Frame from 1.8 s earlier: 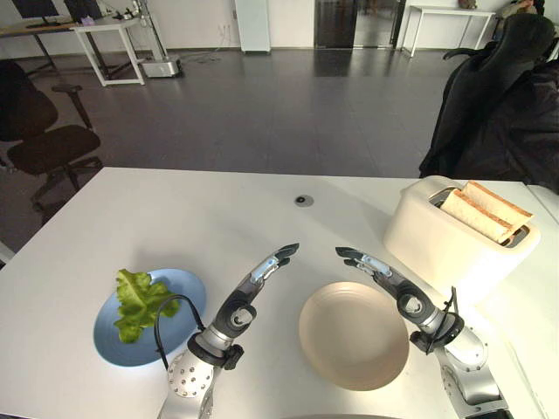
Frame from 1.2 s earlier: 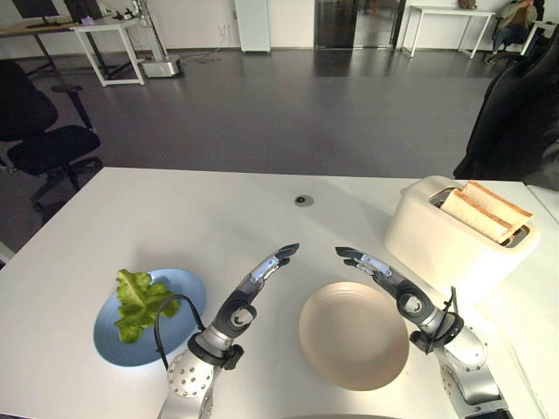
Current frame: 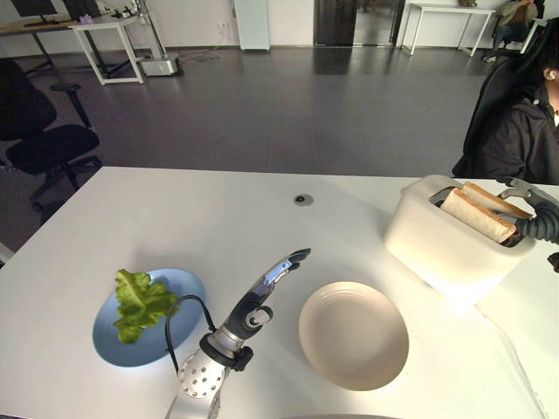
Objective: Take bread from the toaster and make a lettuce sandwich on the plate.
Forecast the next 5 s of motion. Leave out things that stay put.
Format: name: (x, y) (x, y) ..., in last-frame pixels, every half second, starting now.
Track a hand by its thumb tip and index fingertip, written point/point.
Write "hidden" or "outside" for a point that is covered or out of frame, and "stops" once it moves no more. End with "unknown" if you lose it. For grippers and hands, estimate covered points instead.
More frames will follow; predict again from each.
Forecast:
white bread slice: (488, 217) (504, 160) (459, 196) (364, 315) (352, 331) stops
green lettuce leaf: (142, 304) (142, 304) (142, 304) (142, 304) (153, 299) (188, 291) (259, 293) (333, 316) (354, 344) (350, 347) (348, 347)
left robot hand: (269, 312)/(307, 255) (220, 288)/(254, 224) (183, 289)/(194, 232) (158, 319)/(138, 285) (140, 322)/(138, 301) (167, 292)/(168, 274) (244, 282)/(250, 265) (321, 298)/(329, 281) (337, 325)/(347, 294) (331, 322)/(341, 264) (328, 317)/(335, 270)
right robot hand: (494, 215)/(497, 197) outside outside (372, 292)/(356, 279) (355, 282)/(328, 271) (360, 265)/(327, 253) (372, 246)/(336, 234) (384, 223)/(346, 211) (383, 219)/(344, 207) (378, 224)/(338, 212) (376, 226)/(336, 214)

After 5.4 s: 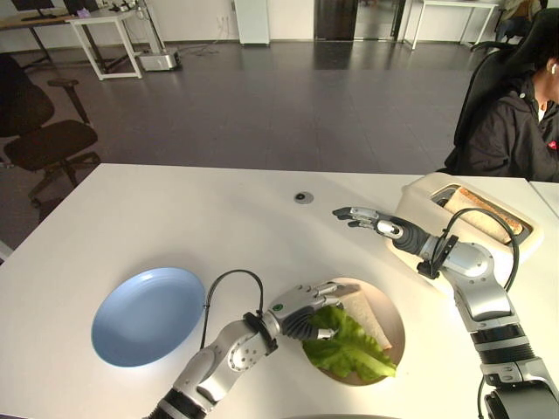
white bread slice: (348, 328) (347, 326) (346, 326) (346, 326) (346, 326) (346, 326) (346, 326) (346, 326) (348, 325) (350, 323) (352, 317)
white bread slice: (475, 226) (475, 226) (475, 226) (475, 226) (476, 226) (477, 224) (486, 196) (430, 232) (376, 288) (355, 323) (353, 316)
green lettuce leaf: (346, 347) (344, 344) (347, 335) (349, 326) (351, 320) (351, 320) (351, 320) (351, 320) (353, 319) (355, 317) (355, 309)
beige plate: (351, 332) (349, 330) (349, 330) (349, 330) (349, 330) (349, 330) (349, 330) (349, 330) (351, 328) (353, 325) (353, 319)
left robot hand: (337, 333)/(342, 309) (335, 320)/(339, 306) (343, 317)/(347, 290) (350, 314)/(355, 273) (338, 304)/(348, 253) (298, 285)/(318, 229) (288, 277)/(306, 225) (292, 313)/(316, 230) (307, 366)/(337, 275) (326, 411)/(358, 343) (328, 399)/(353, 333)
right robot hand: (376, 226)/(336, 214) (374, 229)/(335, 216) (374, 229)/(335, 215) (374, 230)/(335, 214) (406, 229)/(381, 212) (486, 224)/(498, 206) (503, 194)/(513, 175) (448, 217)/(446, 198) (385, 266)/(377, 249) (355, 300)/(349, 285) (442, 213)/(383, 173)

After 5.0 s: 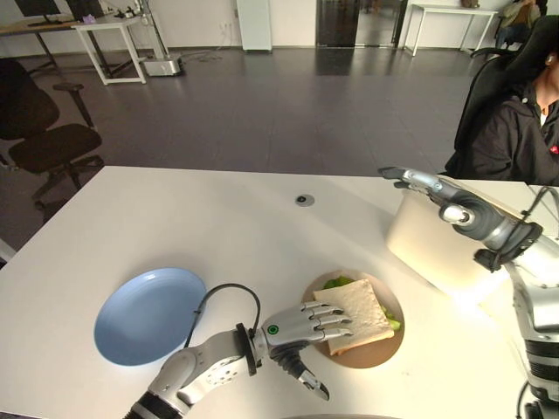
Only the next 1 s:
white bread slice: (352, 317) (344, 307) (326, 264)
white bread slice: (353, 316) (347, 307) (328, 265)
green lettuce leaf: (355, 309) (348, 301) (330, 259)
beige plate: (353, 319) (345, 310) (326, 266)
left robot hand: (328, 399)/(353, 333) (310, 367)/(318, 346) (296, 319)/(299, 313)
right robot hand: (442, 213)/(383, 173) (407, 328)/(393, 312) (363, 312)/(359, 304)

